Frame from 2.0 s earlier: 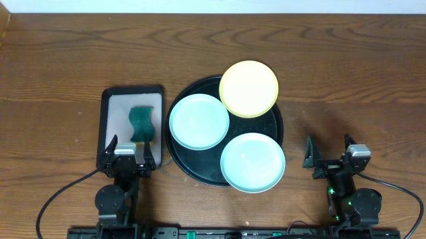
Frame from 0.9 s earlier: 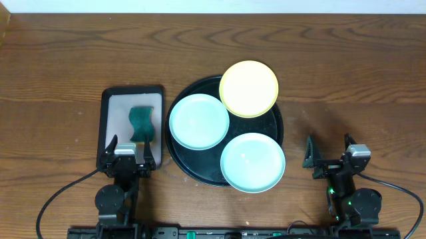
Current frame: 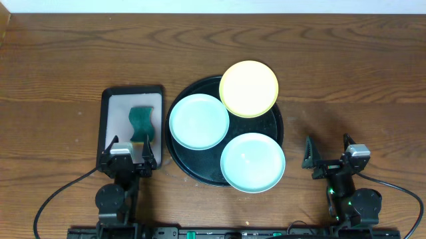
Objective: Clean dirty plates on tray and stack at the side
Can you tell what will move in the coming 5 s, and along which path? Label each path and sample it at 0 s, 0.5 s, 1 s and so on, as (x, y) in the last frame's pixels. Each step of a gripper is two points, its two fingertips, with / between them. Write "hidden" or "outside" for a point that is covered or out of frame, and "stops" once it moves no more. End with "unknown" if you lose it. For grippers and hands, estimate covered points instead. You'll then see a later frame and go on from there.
robot's left gripper: (119, 137)/(146, 136) (117, 136)/(145, 135) (113, 125)/(142, 124) (125, 116)/(153, 115) (119, 117)/(155, 115) (99, 129)/(134, 118) (100, 129)/(134, 118) (99, 122)/(133, 111) (114, 124)/(138, 116) (128, 125)/(148, 121) (135, 121)/(149, 119)
robot's right gripper: (309, 136)/(343, 135) (308, 136)/(343, 133) (305, 112)/(339, 108) (294, 85)/(324, 85) (263, 93)/(289, 90) (226, 106)/(245, 102) (228, 122)/(233, 121) (226, 121)/(226, 121) stops

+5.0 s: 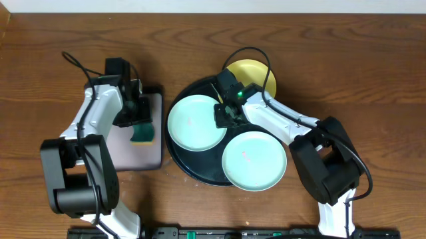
green and yellow sponge: (142, 125) (142, 125) (142, 125) (142, 125) (140, 118) (141, 111) (173, 114) (200, 122) (191, 119) (191, 122) (190, 125)
robot's left gripper: (135, 121)/(149, 119) (131, 122)/(145, 119) (136, 126)/(147, 124) (141, 127)/(143, 127) (132, 112)/(134, 111) (135, 111)/(137, 110) (177, 109)/(178, 108) (200, 121)/(202, 121) (182, 117)/(184, 116) (186, 123)/(187, 122) (191, 114)/(192, 114)

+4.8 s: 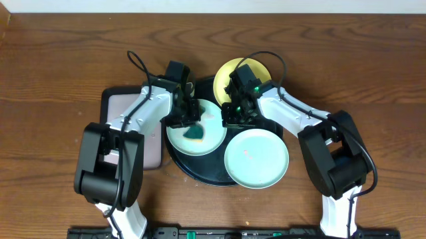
green and yellow sponge: (194, 123) (184, 128) (196, 123) (183, 122) (158, 122) (132, 123) (106, 123) (108, 120) (114, 117) stops
mint green plate: (196, 127) (196, 130) (196, 130) (196, 130) (194, 123) (190, 116) (186, 108) (195, 100) (204, 93) (206, 92) (209, 96)
robot's left gripper: (195, 121)/(196, 121) (178, 128)/(180, 127) (201, 121)/(202, 121) (177, 124)/(179, 124) (145, 112)/(147, 112) (102, 119)/(103, 118) (96, 121)/(98, 120) (101, 119)/(103, 118) (110, 114)/(111, 113) stops
robot's right gripper: (224, 125)/(224, 125) (224, 125)/(224, 125) (224, 125)/(224, 125) (224, 125)/(224, 125) (224, 126)/(224, 126) (223, 123)/(223, 123) (214, 99)/(214, 99) (228, 89)/(228, 89) (222, 87)/(222, 87) (223, 87)/(223, 87) (226, 94)/(226, 94)

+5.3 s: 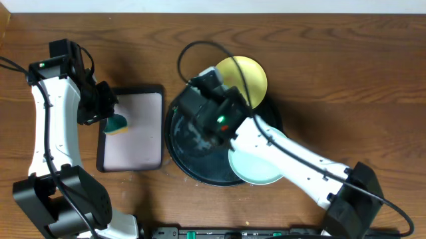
green and yellow sponge: (114, 117) (133, 112) (146, 111) (147, 111) (147, 111) (147, 110) (147, 110) (147, 110) (147, 110) (150, 111) (157, 111)
mint green plate: (216, 94) (232, 92) (297, 86) (316, 104) (313, 113) stops
mint green plate: (260, 155) (260, 155) (260, 155) (260, 155) (260, 155) (260, 155) (260, 155) (242, 148) (218, 144) (208, 142) (208, 143)
robot's left gripper: (110, 114)/(111, 113) (131, 110)/(133, 109) (144, 108)/(146, 108) (144, 108)/(146, 108) (144, 108)/(146, 108) (144, 107)/(146, 107) (144, 107)/(146, 107) (144, 107)/(146, 107) (144, 107)/(146, 107) (145, 107)/(146, 107) (159, 108)/(160, 108)
robot's right gripper: (233, 95)/(233, 95) (269, 84)/(269, 84) (343, 86)/(343, 86) (347, 115)/(347, 115) (337, 120)/(348, 124) (303, 128)/(316, 130) (285, 144)/(294, 144) (274, 145)/(274, 145) (238, 139)/(238, 139) (231, 137)/(240, 138) (233, 135)/(236, 134)

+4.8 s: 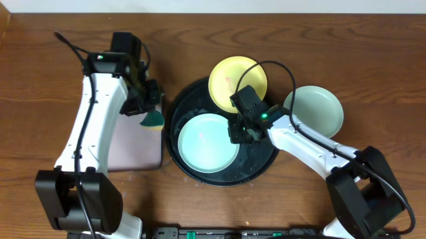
green and yellow sponge: (153, 111) (164, 112) (186, 127) (194, 136) (203, 140) (212, 141) (208, 137) (198, 137) (206, 141) (197, 138) (186, 121)
robot's left gripper: (151, 108)/(153, 107) (163, 108)/(164, 108) (186, 126)/(188, 125) (191, 139)/(192, 138) (202, 139)/(204, 139) (201, 136)/(202, 135) (208, 136)/(209, 136) (188, 138)/(189, 138) (207, 143)/(208, 142) (193, 133)/(195, 133) (184, 119)/(186, 119)

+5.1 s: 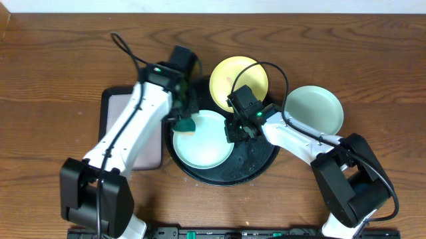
green and yellow sponge: (184, 117) (169, 112) stops
mint green plate: (204, 139) (211, 140) (232, 130) (239, 115) (243, 110) (234, 120) (218, 139) (213, 144) (209, 147) (208, 147) (204, 145)
yellow plate: (238, 84) (238, 84) (238, 84) (238, 84) (238, 84) (238, 84) (238, 84) (238, 84) (238, 84) (240, 85) (247, 88)
robot's left gripper: (182, 114)/(183, 113) (166, 109)/(168, 109) stops
robot's right gripper: (231, 133)/(231, 133) (238, 129)/(238, 129) (260, 120)/(260, 120) (263, 110)/(263, 110) (261, 108)/(261, 108) (254, 114)/(254, 114) (238, 138)/(238, 138) (226, 139)/(242, 134) (220, 126)/(233, 118) (227, 128)/(227, 128) (234, 133)/(234, 133)

